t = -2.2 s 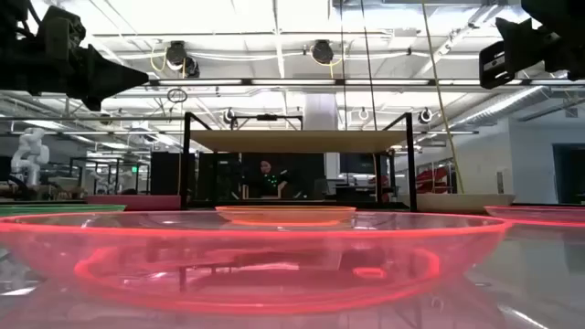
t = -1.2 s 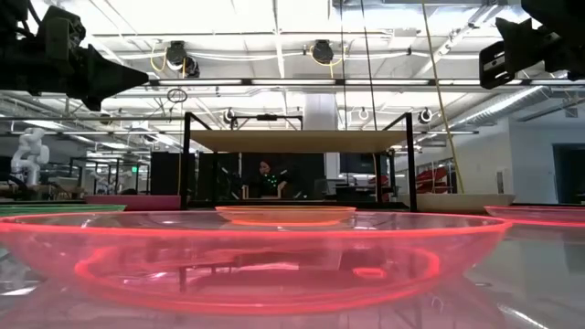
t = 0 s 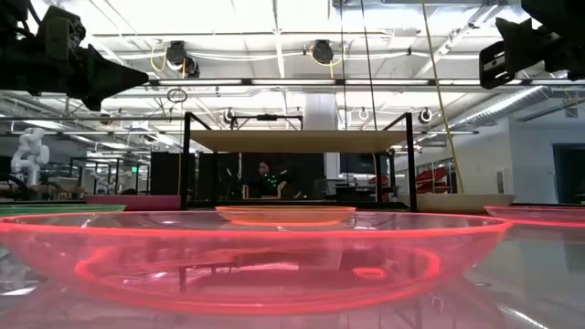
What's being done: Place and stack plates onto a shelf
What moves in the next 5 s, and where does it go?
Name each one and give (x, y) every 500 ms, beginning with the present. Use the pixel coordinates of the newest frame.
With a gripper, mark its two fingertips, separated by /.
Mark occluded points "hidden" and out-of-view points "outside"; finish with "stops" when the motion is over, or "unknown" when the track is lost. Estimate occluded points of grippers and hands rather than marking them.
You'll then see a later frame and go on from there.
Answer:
robot's right gripper: (524, 22)/(499, 37) (524, 23)/(498, 37) (523, 17)/(497, 32) outside outside (444, 17)/(445, 23) (416, 19)/(418, 21) (446, 116)/(446, 112) (452, 163)/(455, 157) (456, 196)/(459, 187) (454, 194)/(458, 186)

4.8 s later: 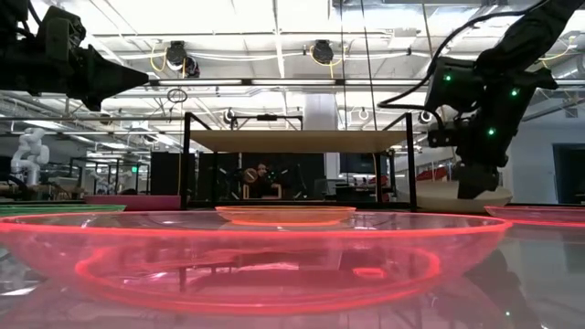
beige plate: (459, 196) (458, 202) (463, 201) (468, 199) (461, 150) (392, 62) (345, 102) (347, 120) (342, 121) stops
robot's right gripper: (458, 202)/(461, 192) (444, 184)/(448, 179) (455, 211)/(459, 203) (451, 202)/(451, 201) (430, 129)/(431, 129) (377, 36)/(377, 36) (330, 92)/(330, 92) (332, 117)/(333, 117) (331, 121)/(331, 121) (327, 108)/(330, 107) (350, 20)/(351, 25)

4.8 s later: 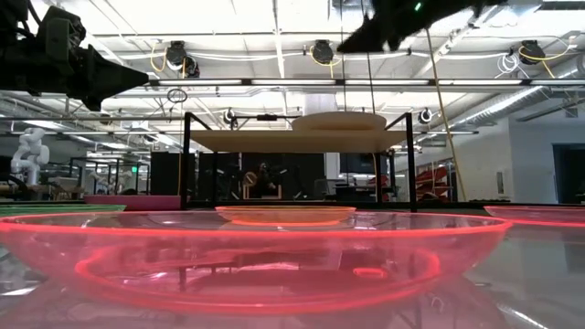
magenta plate: (134, 203) (134, 203) (134, 203) (134, 203) (134, 203) (134, 203) (133, 198) (120, 193) (99, 191) (126, 130) (194, 75)
robot's left gripper: (148, 79)/(148, 79) (148, 79)/(148, 79) (148, 76)/(148, 76) (145, 55)/(144, 55) (144, 119)/(144, 119) (136, 172)/(137, 173) (121, 195)/(126, 200) (116, 207)/(120, 212) (129, 200)/(130, 201) (153, 136)/(153, 137) (220, 59)/(221, 59)
robot's right gripper: (337, 48)/(340, 50) (358, 10)/(358, 16) (361, 3)/(362, 10) (361, 9)/(361, 16) (361, 14)/(362, 21) (362, 19)/(362, 26) (362, 19)/(362, 26) (362, 21)/(362, 28) (362, 23)/(362, 30) (363, 30)/(363, 36) outside/(385, 1)

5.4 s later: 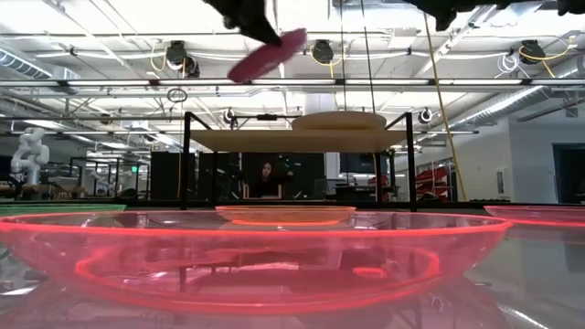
magenta plate: (268, 56) (322, 90) (334, 104) (331, 110) (329, 117) stops
opaque orange plate: hidden hidden hidden hidden hidden hidden hidden hidden (580, 194) (577, 194) (516, 117)
robot's left gripper: (281, 45)/(281, 45) (337, 82)/(337, 82) (336, 90)/(337, 91) (327, 79)/(331, 82) outside outside (234, 14)/(236, 1) (234, 16)/(236, 3) (234, 20)/(235, 7) stops
robot's right gripper: outside outside outside outside outside/(396, 7) (403, 2)/(397, 12) (479, 96)/(462, 109) outside outside outside (451, 145)/(451, 145)

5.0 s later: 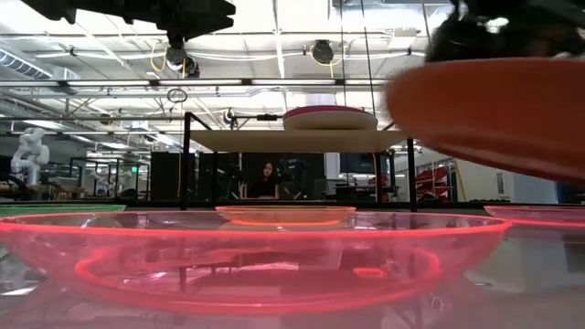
opaque orange plate: (516, 117) (349, 50) (315, 50) (320, 80) (321, 101) (325, 109) (327, 112) (328, 112) (332, 112) stops
robot's left gripper: (234, 22)/(235, 11) (234, 22)/(235, 11) (234, 17)/(235, 6) (234, 17)/(236, 6) (234, 18)/(235, 6) (234, 18)/(235, 6) (234, 17)/(235, 6) (234, 4)/outside stops
robot's right gripper: (451, 145)/(451, 145) (333, 66)/(333, 66) (346, 63)/(346, 63) (350, 91)/(350, 91) (352, 107)/(353, 108) (352, 106)/(357, 109) (323, 50)/(326, 55) (280, 78)/(283, 79) (280, 116)/(283, 114) (288, 115)/(291, 113) (291, 64)/(293, 63)

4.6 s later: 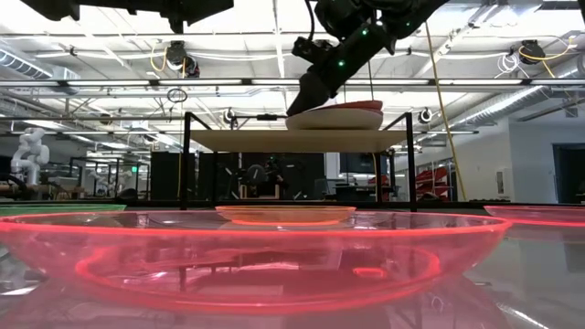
purple plate: hidden hidden hidden hidden hidden hidden hidden hidden (50, 110) (159, 49) (277, 54)
robot's left gripper: (234, 3)/outside (234, 6)/outside (228, 26)/(228, 14) (110, 111)/(93, 101) (21, 156)/outside (14, 191)/outside outside outside (61, 104)/(59, 103) (219, 20)/(218, 20) (274, 31)/(274, 31)
robot's right gripper: (289, 116)/(292, 114) (300, 37)/(302, 38) outside outside outside outside outside outside outside outside (364, 13)/(363, 20)

